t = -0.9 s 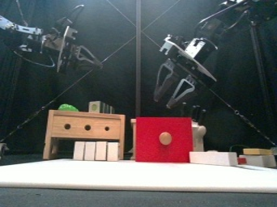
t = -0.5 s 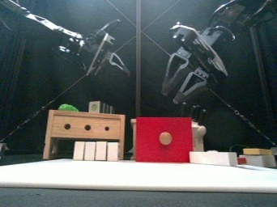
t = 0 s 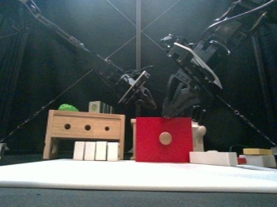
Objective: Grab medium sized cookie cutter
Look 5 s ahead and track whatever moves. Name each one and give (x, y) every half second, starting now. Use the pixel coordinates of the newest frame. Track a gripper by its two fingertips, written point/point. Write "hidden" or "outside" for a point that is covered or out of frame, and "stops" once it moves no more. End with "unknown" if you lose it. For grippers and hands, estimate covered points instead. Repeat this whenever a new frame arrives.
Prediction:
red drawer with wooden knob: (164, 140) (164, 140) (162, 140) (161, 140) (159, 140) (157, 140) stops
left gripper: (156, 108)/(154, 109) (160, 120)/(158, 120) (158, 121)/(156, 121) (157, 121)/(155, 121) (157, 121)/(155, 121) (157, 121)/(155, 121) (156, 121)/(155, 121) (157, 121)/(155, 121) (157, 121)/(155, 121) (156, 116)/(155, 117) (155, 103)/(153, 104)
right gripper: (164, 116)/(168, 118) (161, 125)/(164, 126) (157, 130)/(160, 131) (153, 132)/(156, 133) (149, 132)/(151, 133) (144, 132)/(147, 133) (143, 134)/(146, 134) (148, 134)/(151, 135) (153, 134)/(156, 135) (150, 124)/(152, 125) (155, 112)/(157, 113)

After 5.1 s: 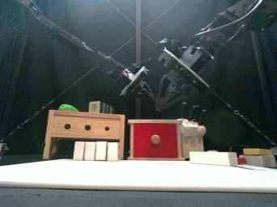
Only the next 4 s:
left gripper: (155, 100)/(153, 101) (153, 83)/(151, 84) (138, 74)/(137, 75) (120, 77)/(118, 79) (112, 75)/(110, 77) (112, 67)/(110, 69) (111, 59)/(110, 61) (109, 60)/(108, 62) (107, 63)/(106, 65)
right gripper: (156, 109)/(159, 110) (174, 113)/(177, 114) (183, 117)/(185, 118) (187, 119)/(190, 120) outside outside outside outside outside

